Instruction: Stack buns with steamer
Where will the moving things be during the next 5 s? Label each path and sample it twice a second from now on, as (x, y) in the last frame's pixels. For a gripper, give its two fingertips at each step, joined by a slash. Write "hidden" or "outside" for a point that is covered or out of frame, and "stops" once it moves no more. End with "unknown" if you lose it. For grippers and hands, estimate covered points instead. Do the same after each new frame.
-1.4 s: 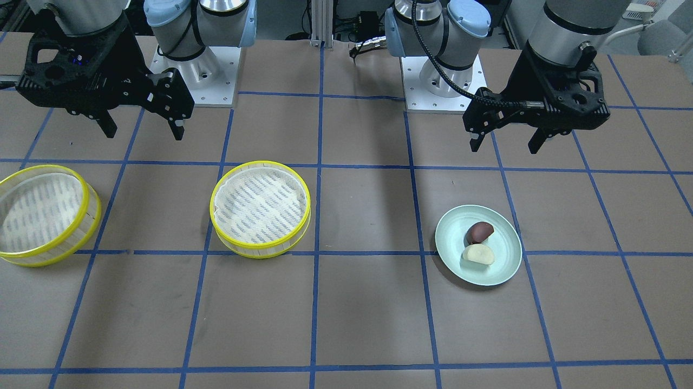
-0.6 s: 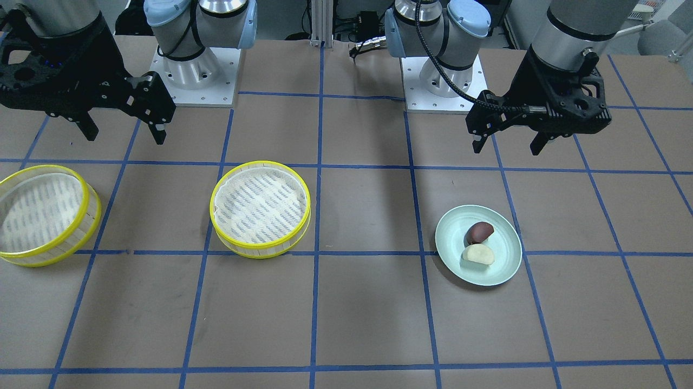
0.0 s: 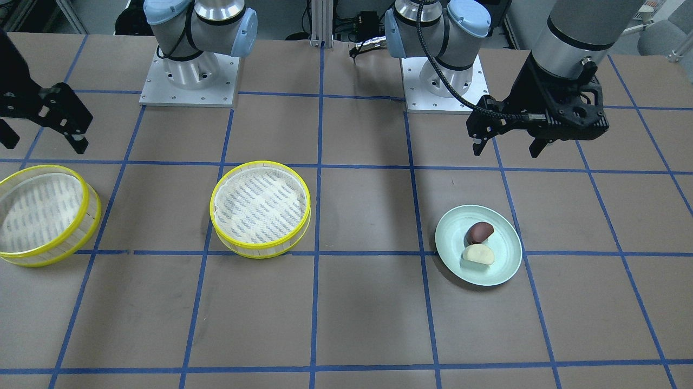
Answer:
yellow steamer basket: (43, 215) (43, 215) (43, 215) (43, 215) (44, 218) (46, 226) (50, 233) (67, 231) (96, 226) (127, 221) (128, 220)
white bun: (479, 255) (479, 255) (479, 255) (479, 255) (479, 255) (479, 255) (479, 255) (479, 255) (433, 242) (384, 228) hidden
robot's left gripper: (529, 155)/(477, 154) (532, 171)/(484, 166) (521, 207)/(477, 200) (507, 240)/(466, 232) (500, 255)/(462, 246) (495, 259)/(458, 249) (489, 259)/(459, 251) (481, 257)/(475, 256) (469, 252)/(462, 252) (390, 231)/(385, 231) (322, 207)/(317, 208)
robot's right gripper: (81, 149)/(17, 144) outside outside outside outside outside outside (11, 233)/(7, 234) (59, 221)/(55, 221) (75, 217)/(71, 217) (72, 216)/(68, 215)

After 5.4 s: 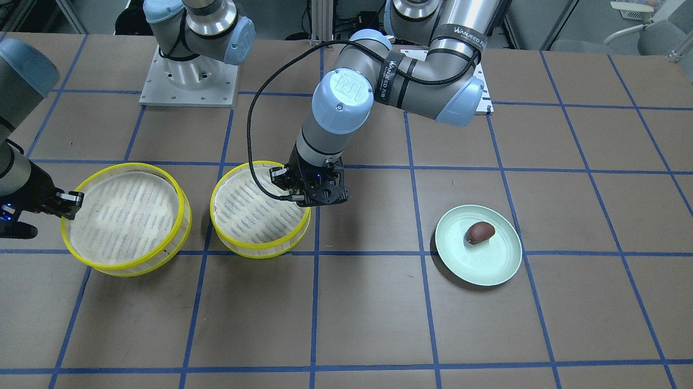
yellow steamer basket: (127, 219) (137, 216) (178, 209) (224, 202) (249, 197) (258, 196) stops
robot's left gripper: (298, 193)/(293, 194) (292, 192)/(287, 193) (302, 195)/(274, 198) (358, 212)/(316, 214) (435, 227)/(394, 232) (479, 225)/(444, 237) (496, 224)/(463, 237) (494, 228)/(460, 238) (499, 228)/(465, 238) (494, 234)/(464, 243) (486, 239)/(478, 242)
robot's right gripper: (73, 215)/(68, 215) (80, 211)/(75, 210) (111, 204)/(106, 203) (170, 196)/(166, 195) (202, 192)/(197, 192) (207, 196)/(203, 196) (212, 197)/(207, 197) (206, 207)/(202, 208) stops

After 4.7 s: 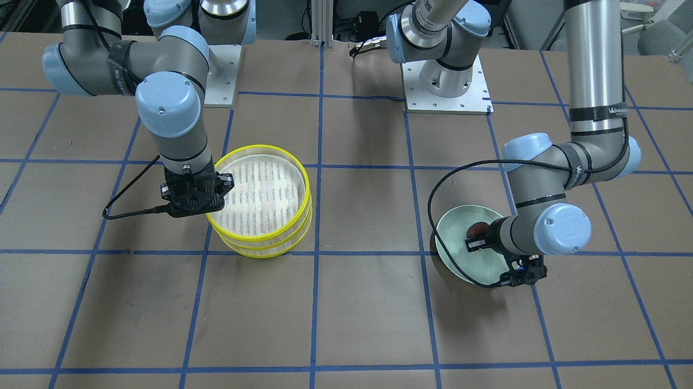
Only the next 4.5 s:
brown bun: (480, 232) (486, 230) (493, 228) (482, 223) (439, 211) (380, 195) (321, 180) (287, 176) (277, 184) (270, 190)
robot's left gripper: (489, 236)/(468, 242) (491, 242)/(483, 244) (499, 239)/(490, 241) (489, 233)/(482, 235) (445, 226)/(439, 228) (377, 210)/(371, 213) (321, 193)/(315, 196) (288, 176)/(282, 178) (292, 174)/(272, 181) (319, 180)/(281, 190)
robot's right gripper: (209, 206)/(205, 207) (208, 205)/(204, 206) (208, 204)/(204, 205) (209, 203)/(204, 204) (211, 200)/(201, 203) (219, 197)/(177, 204) (197, 157)/(136, 161) (190, 133)/(127, 129) (196, 127)/(134, 122) (204, 124)/(144, 120)

